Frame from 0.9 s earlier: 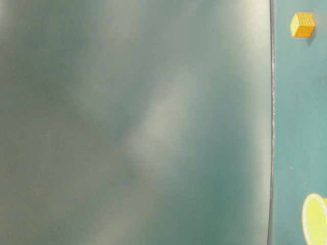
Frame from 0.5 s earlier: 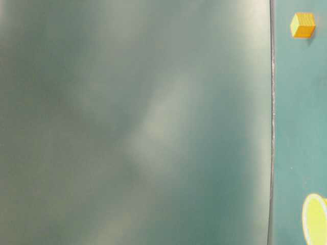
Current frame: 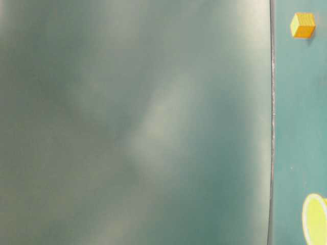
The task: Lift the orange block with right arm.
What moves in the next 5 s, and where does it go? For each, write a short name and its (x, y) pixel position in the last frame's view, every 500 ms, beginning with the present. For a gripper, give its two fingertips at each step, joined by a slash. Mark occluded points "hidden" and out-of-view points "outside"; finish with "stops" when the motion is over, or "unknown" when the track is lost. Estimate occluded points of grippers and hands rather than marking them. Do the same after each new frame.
black robot gripper: outside outside outside (201, 32)/(200, 14) (216, 48)/(217, 31) (244, 43)/(243, 23) (274, 42)/(273, 22) (292, 37)/(289, 17) (299, 35)/(295, 16) (301, 35)/(296, 16) (304, 34)/(297, 17)

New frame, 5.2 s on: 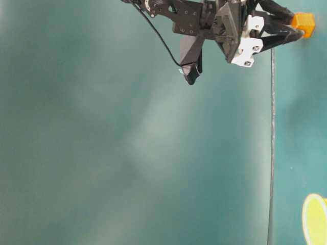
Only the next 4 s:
orange block: (303, 25) (276, 34) (246, 38) (215, 37) (195, 32) (185, 33) (182, 33) stops
black robot gripper: (303, 33)/(296, 18) (276, 43)/(269, 27) (246, 47)/(239, 31) (215, 46)/(209, 30) (195, 41)/(189, 26) (184, 43)/(179, 27) (181, 43)/(177, 27) stops

